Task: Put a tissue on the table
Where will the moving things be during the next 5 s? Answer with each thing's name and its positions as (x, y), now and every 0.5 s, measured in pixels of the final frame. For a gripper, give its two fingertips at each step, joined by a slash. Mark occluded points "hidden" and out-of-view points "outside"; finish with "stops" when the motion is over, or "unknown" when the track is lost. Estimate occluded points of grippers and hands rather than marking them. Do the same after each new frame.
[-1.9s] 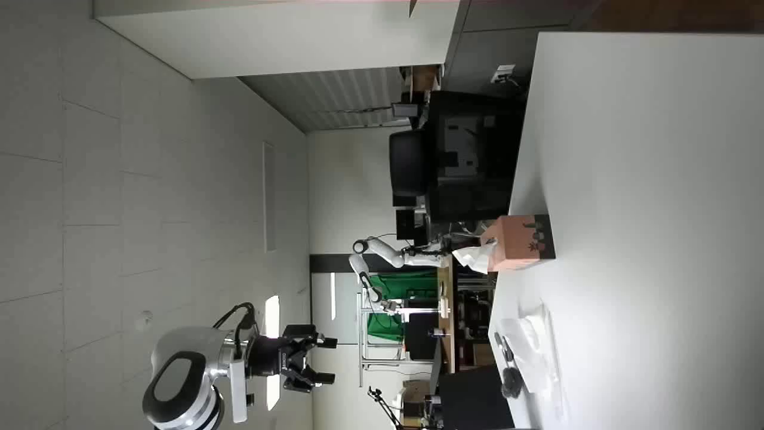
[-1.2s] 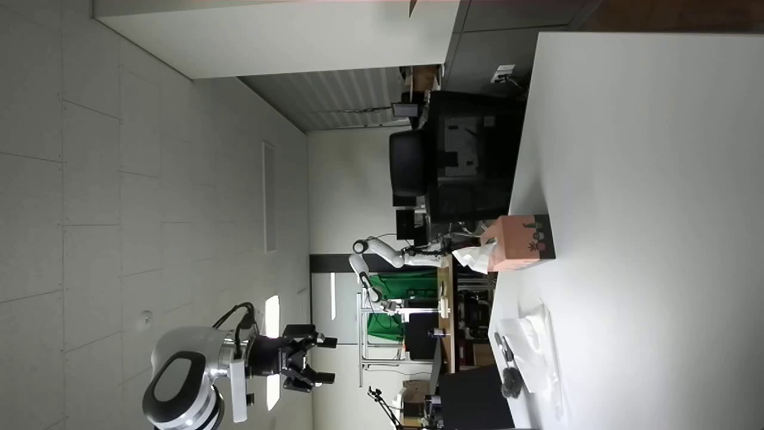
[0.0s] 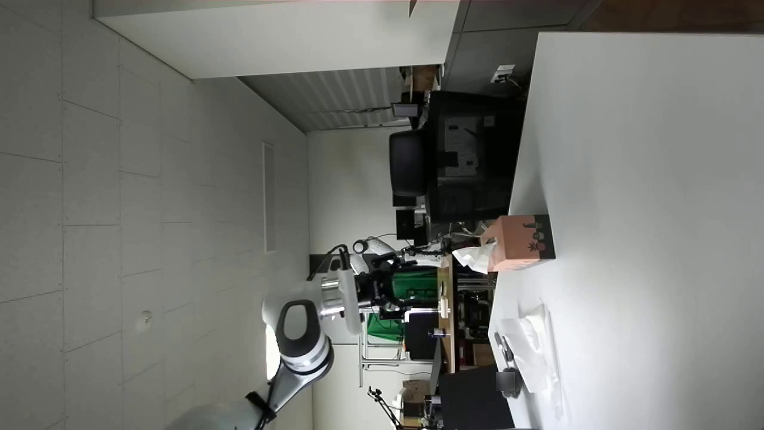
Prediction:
black two-finger gripper: (417, 263)/(421, 300) (437, 245)/(445, 277) (441, 241)/(449, 272) (441, 241)/(449, 272) (453, 238)/(462, 267) (468, 236)/(477, 263) (475, 238)/(483, 264) (473, 241)/(479, 268) (480, 241)/(487, 268) (473, 236)/(483, 261) (470, 241)/(476, 253)

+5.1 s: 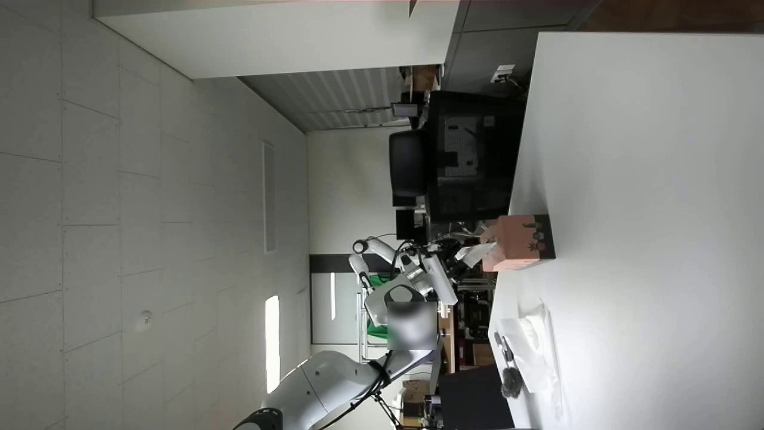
white tissue: (478, 254) (476, 254) (471, 253) (447, 258) (432, 279) (436, 326) (458, 339) (486, 337) (487, 337) (489, 357) (490, 380)
black two-finger gripper: (470, 244)/(474, 251) (463, 246)/(466, 251) (452, 248)/(454, 251) (418, 254)/(420, 257) (406, 276)/(407, 280) (412, 314)/(412, 317) (432, 323)/(431, 327) (459, 323)/(458, 326) (460, 322)/(459, 326) (461, 340)/(459, 344) (462, 361)/(459, 364)

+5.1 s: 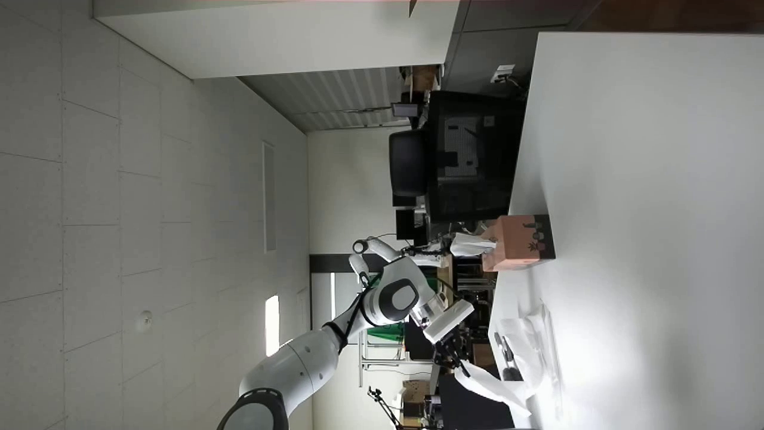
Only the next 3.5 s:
white tissue: (491, 386) (507, 381) (524, 376) (529, 376) (525, 374) (518, 368) (522, 360) (525, 355)
black two-finger gripper: (462, 367)/(460, 369) (485, 365)/(483, 368) (509, 364)/(506, 367) (517, 351)/(514, 357) (514, 334)/(509, 356) (496, 323)/(489, 356) (491, 330)/(480, 360) (487, 336)/(473, 363)

